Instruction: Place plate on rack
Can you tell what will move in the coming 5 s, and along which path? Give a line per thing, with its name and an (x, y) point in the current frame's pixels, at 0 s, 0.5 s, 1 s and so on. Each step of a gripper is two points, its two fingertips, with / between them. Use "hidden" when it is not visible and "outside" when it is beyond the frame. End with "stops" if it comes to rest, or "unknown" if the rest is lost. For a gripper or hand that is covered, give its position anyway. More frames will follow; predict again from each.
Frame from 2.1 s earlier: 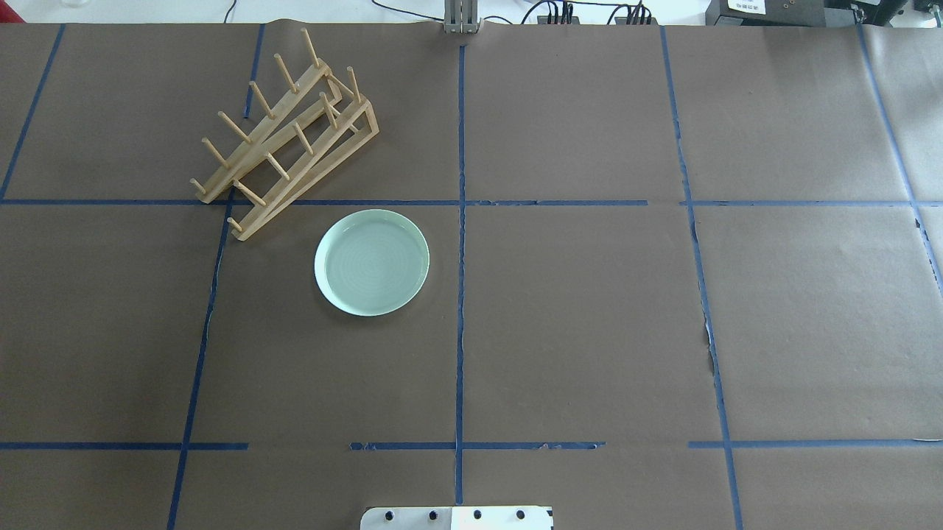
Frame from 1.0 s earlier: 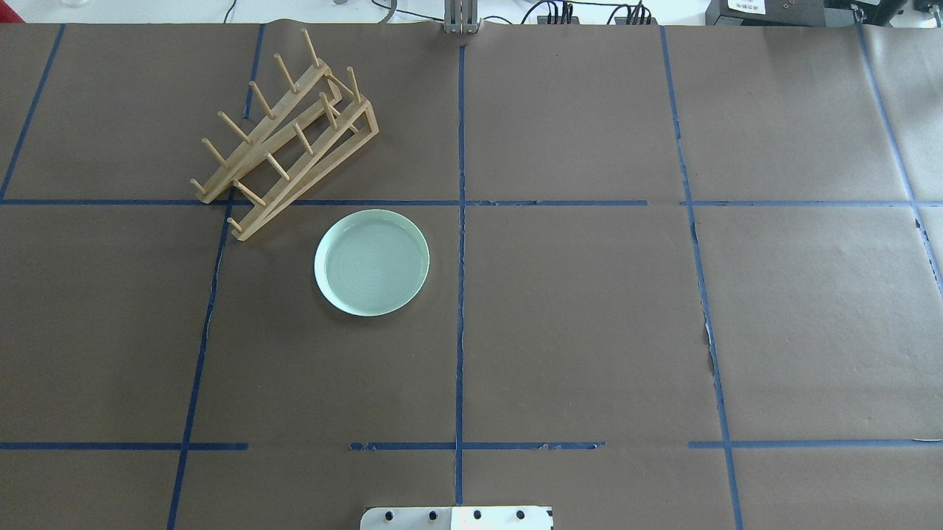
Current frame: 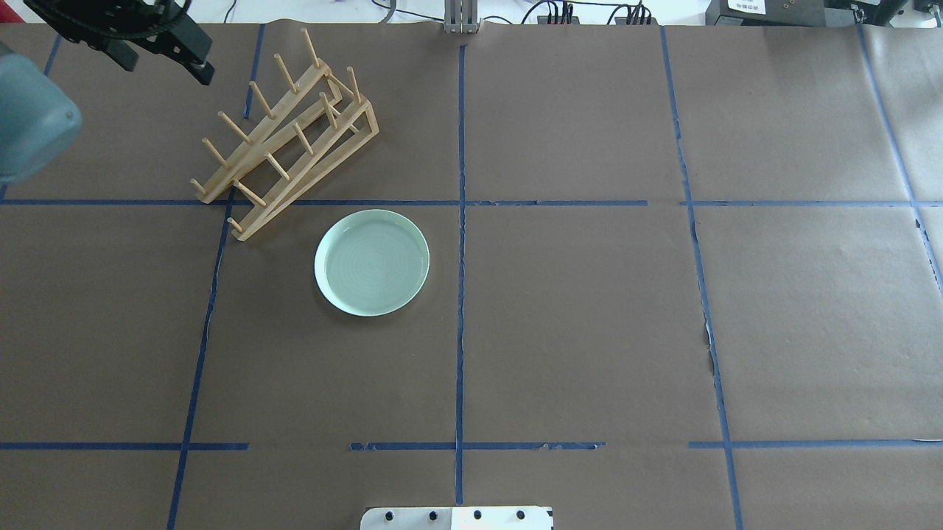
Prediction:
pale green plate: (371, 262) (371, 262) (371, 262) (371, 262) (371, 262) (370, 261) (362, 252) (354, 243) (328, 207) (267, 120) (230, 101)
robot's left gripper: (140, 67)/(210, 80) (290, 156)/(363, 161) (381, 234)/(445, 236) (402, 260)/(457, 262) (400, 273)/(452, 275) (409, 274)/(444, 276) (424, 274)/(431, 275) (428, 263)/(430, 263) (397, 202)/(399, 202) (330, 82)/(332, 82) (267, 74)/(269, 73)

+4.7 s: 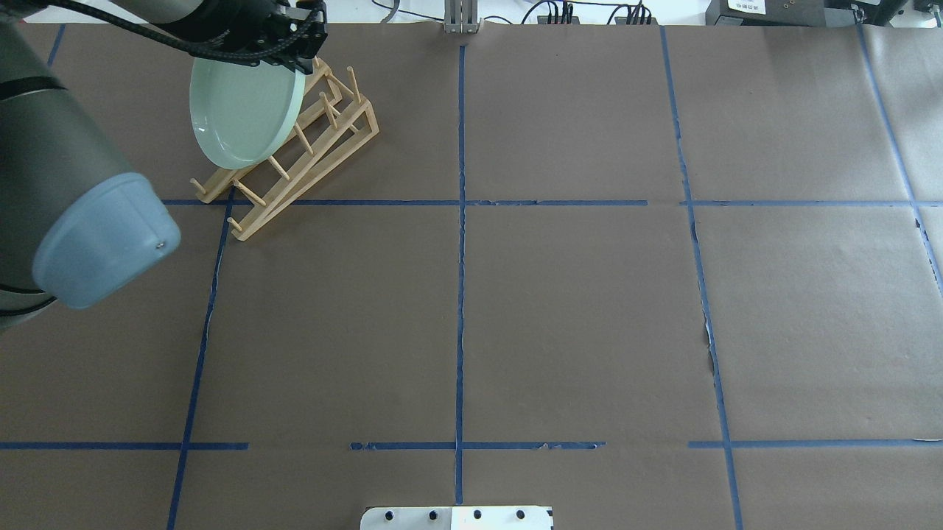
pale green plate: (248, 93) (217, 107) (231, 96) (253, 81) (269, 50) (282, 17) (289, 4) (293, 3) (306, 28) (307, 44) (308, 56)
robot's left gripper: (305, 67)/(307, 67) (253, 76)/(255, 76) (245, 73)/(246, 72) (263, 47)/(263, 46) (257, 1)/outside outside outside outside outside outside (294, 9)/(294, 8)

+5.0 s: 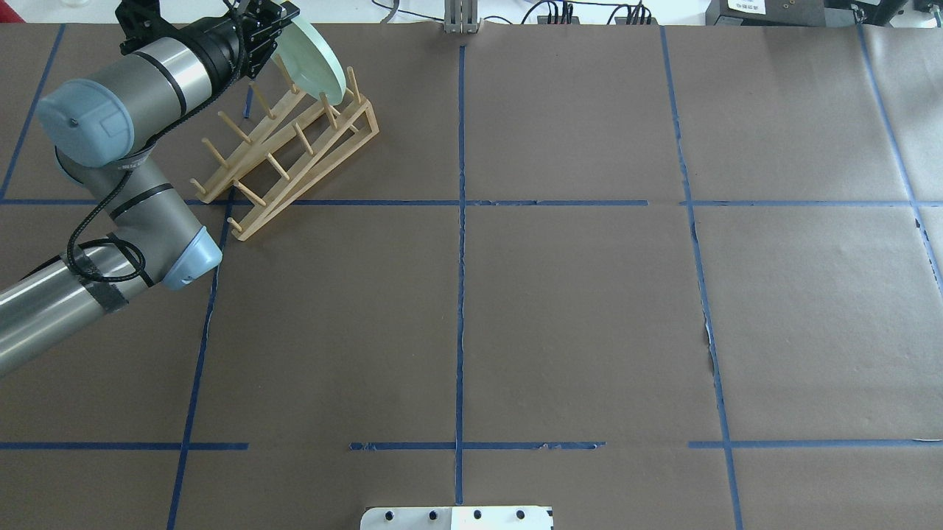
robot's left gripper: (294, 9)/(294, 8) (297, 14)/(297, 13) (291, 37)/outside (286, 40)/outside (252, 42)/(291, 14) (168, 49)/(223, 50) (42, 37)/(105, 65) outside/(17, 92) outside outside outside

